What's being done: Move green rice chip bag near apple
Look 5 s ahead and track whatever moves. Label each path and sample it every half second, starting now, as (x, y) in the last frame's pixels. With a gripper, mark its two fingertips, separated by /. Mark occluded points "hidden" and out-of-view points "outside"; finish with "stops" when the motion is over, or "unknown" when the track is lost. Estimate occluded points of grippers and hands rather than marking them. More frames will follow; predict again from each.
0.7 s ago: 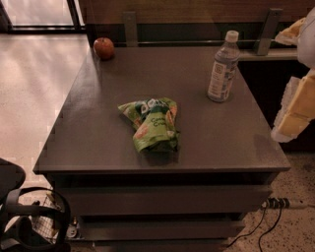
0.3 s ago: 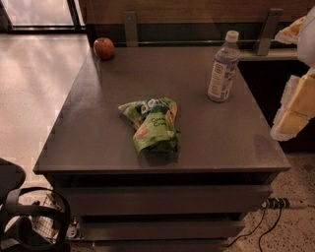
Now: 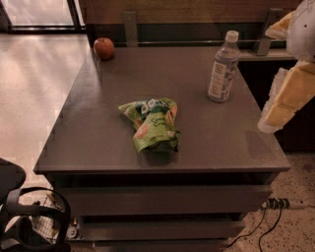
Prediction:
green rice chip bag: (153, 123) (153, 123) (153, 123) (153, 123) (153, 125) (151, 124) (149, 118) (148, 112) (151, 110) (155, 103) (154, 81)
robot gripper with yellow fingers: (265, 128)/(267, 33) (216, 120)/(230, 41) (178, 120)/(203, 52) (153, 126)/(185, 65) (141, 139)/(175, 81) (144, 141)/(173, 94) (150, 137)/(166, 110) (155, 132)/(161, 122) (158, 130)/(162, 121) (161, 123)/(166, 114) (160, 101)/(165, 92)

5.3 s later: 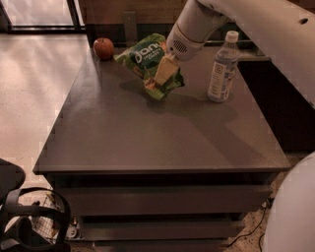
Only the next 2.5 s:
green rice chip bag: (152, 64) (149, 45) (148, 44) (148, 46) (149, 47) (151, 48)
robot gripper with yellow fingers: (158, 83)/(162, 75) (152, 64)/(157, 57) (149, 61)/(153, 54) (147, 60)/(152, 54) (148, 60)/(153, 54) (150, 60)/(154, 54)

